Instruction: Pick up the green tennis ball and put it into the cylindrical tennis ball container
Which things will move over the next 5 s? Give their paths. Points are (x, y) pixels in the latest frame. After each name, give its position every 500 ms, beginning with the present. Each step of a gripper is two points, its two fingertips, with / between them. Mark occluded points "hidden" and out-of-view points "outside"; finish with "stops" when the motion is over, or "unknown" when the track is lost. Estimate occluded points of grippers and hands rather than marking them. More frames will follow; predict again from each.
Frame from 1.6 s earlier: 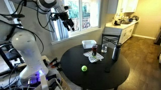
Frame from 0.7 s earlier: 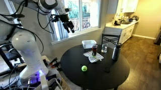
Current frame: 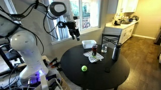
gripper: (79, 41)/(74, 40) (85, 50)/(80, 48) (90, 53)/(84, 51) (90, 55)/(84, 53) (89, 57)/(83, 55) (89, 57)/(83, 56) (89, 57)/(83, 56) (86, 59)/(81, 57) (84, 62)/(80, 60) (84, 66)/(80, 63) (86, 68)/(81, 65)

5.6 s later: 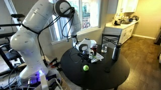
gripper: (88, 65)/(83, 63) (87, 66)/(82, 63) (86, 70)/(81, 67) (88, 71)/(82, 68) (88, 71)/(83, 68) (89, 71)/(84, 68) (90, 69)/(85, 68) (88, 69)/(87, 68) (89, 69)/(87, 68) (90, 69)/(85, 67) (89, 71)/(83, 69)

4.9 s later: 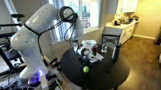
green tennis ball: (86, 69) (85, 68) (85, 66) (86, 59) (88, 53) (90, 50) (93, 45) (95, 45) (95, 44) (95, 44) (97, 42)
gripper: (89, 71)/(83, 68) (87, 71)/(83, 70) (88, 68)/(83, 66) (89, 59)/(85, 59) (90, 54)/(86, 54) (93, 51)/(89, 52) (96, 44)/(92, 46) (97, 44)/(93, 46) (97, 43)/(93, 45) (97, 43)/(93, 45) (99, 41)/(95, 43)

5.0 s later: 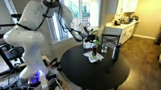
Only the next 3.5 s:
green tennis ball: (97, 42) (97, 42) (96, 40) (95, 41) (95, 42) (94, 42) (95, 44) (94, 49)
gripper: (99, 41)/(95, 43) (99, 41)/(95, 42) (97, 40)/(94, 40) (97, 41)/(93, 42) (97, 42)/(93, 42) stops

